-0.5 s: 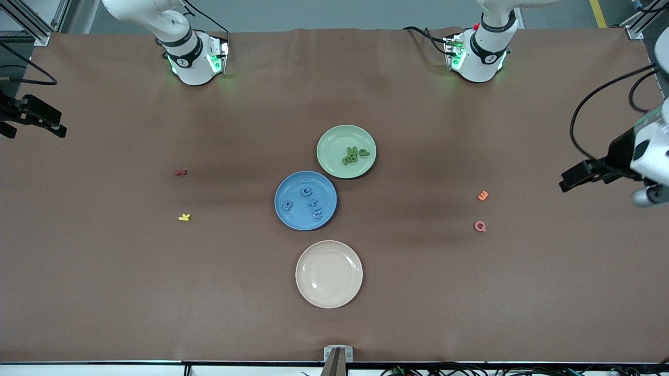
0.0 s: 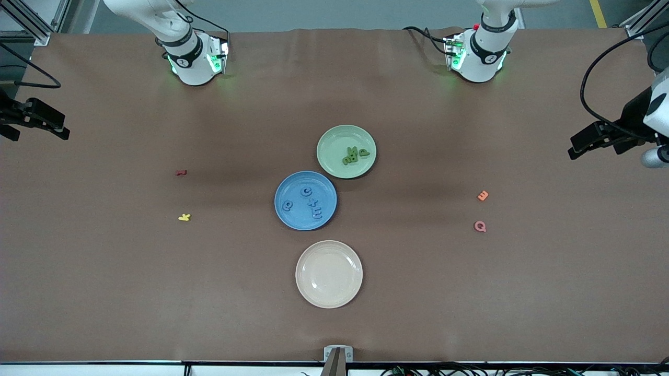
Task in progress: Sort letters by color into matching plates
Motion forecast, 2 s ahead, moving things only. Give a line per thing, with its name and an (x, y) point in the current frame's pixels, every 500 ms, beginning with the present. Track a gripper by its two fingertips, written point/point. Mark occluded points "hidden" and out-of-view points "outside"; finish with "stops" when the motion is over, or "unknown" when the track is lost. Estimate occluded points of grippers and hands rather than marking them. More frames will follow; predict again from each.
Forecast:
robot's left gripper: (572, 156)/(614, 151) (566, 144)/(608, 139) (566, 140)/(608, 136) (553, 139)/(596, 136) (546, 134)/(589, 133)

